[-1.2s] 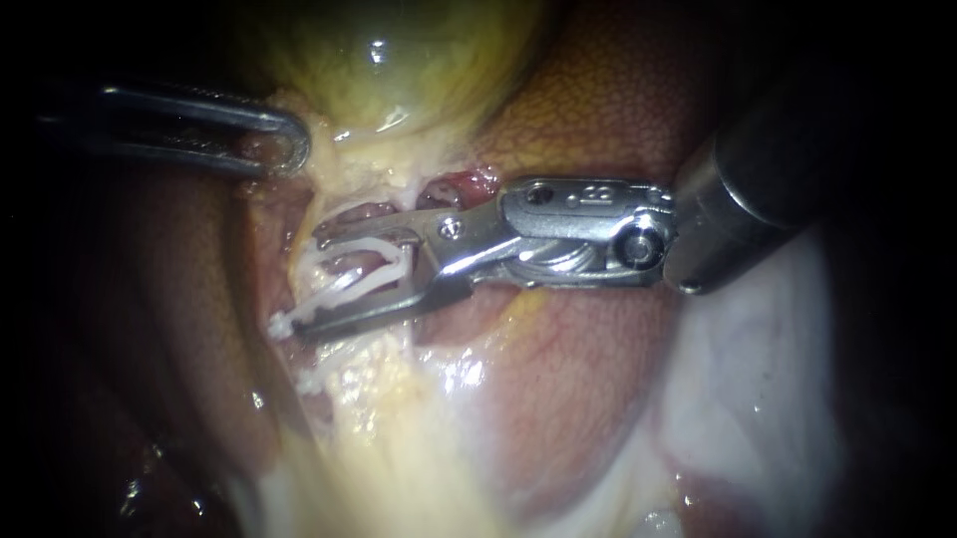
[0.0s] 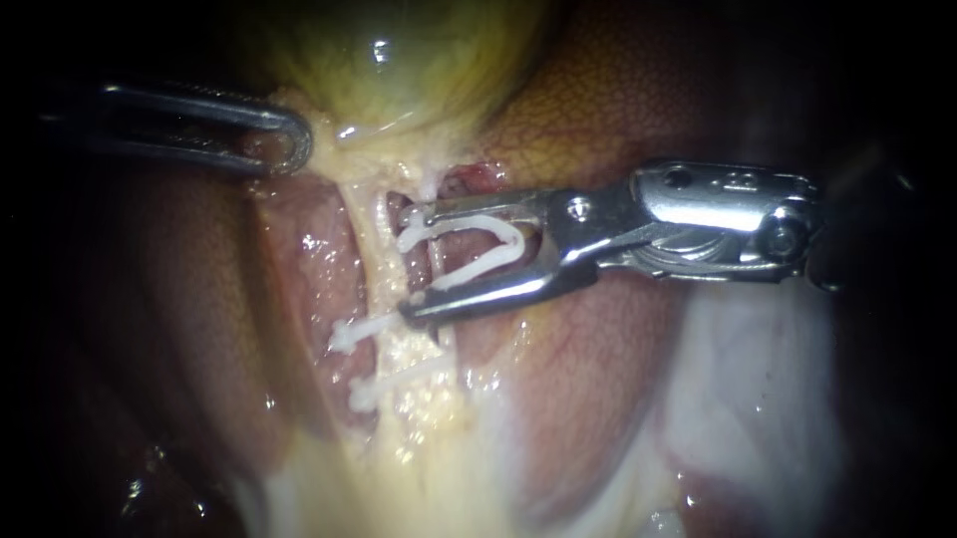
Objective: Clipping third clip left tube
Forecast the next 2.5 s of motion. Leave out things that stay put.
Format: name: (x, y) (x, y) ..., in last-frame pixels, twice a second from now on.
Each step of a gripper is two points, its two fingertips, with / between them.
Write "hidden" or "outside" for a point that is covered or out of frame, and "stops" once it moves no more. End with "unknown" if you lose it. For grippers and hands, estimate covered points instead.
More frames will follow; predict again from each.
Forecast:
white surgical clip: (459, 259) (454, 265) (428, 267) (389, 266) (376, 254) (363, 242)
right clip applier gripper: (401, 217)/(402, 314) (401, 226)/(401, 318) (382, 231)/(375, 317) (346, 233)/(337, 315) (320, 226)/(318, 297) (294, 218)/(300, 279)

